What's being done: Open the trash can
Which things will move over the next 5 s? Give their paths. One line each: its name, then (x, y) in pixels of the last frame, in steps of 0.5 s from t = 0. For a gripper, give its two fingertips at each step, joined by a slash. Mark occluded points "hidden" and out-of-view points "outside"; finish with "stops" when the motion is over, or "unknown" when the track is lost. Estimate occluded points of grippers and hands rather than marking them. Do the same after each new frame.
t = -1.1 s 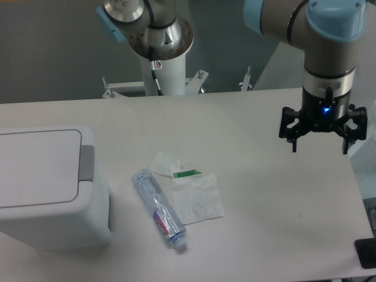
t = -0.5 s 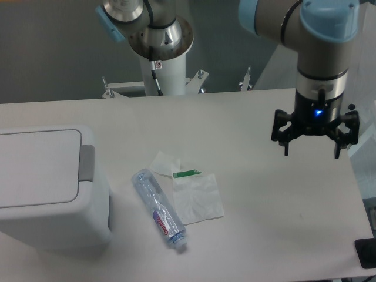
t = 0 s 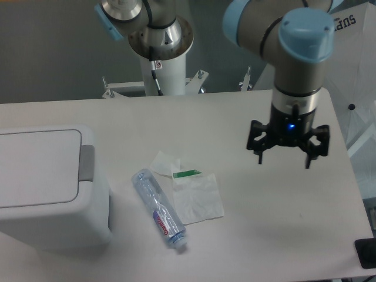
gripper: (309, 166)/(265, 161) (259, 162)/(218, 166) (212, 161)/(167, 170) (165, 158)/(118, 162) (150, 162)/(103, 164) (147, 163)/(101, 165) (146, 163)/(99, 166) (139, 164)/(93, 165) (140, 165)/(94, 166) (139, 164)/(94, 165) (204, 149)/(157, 156)

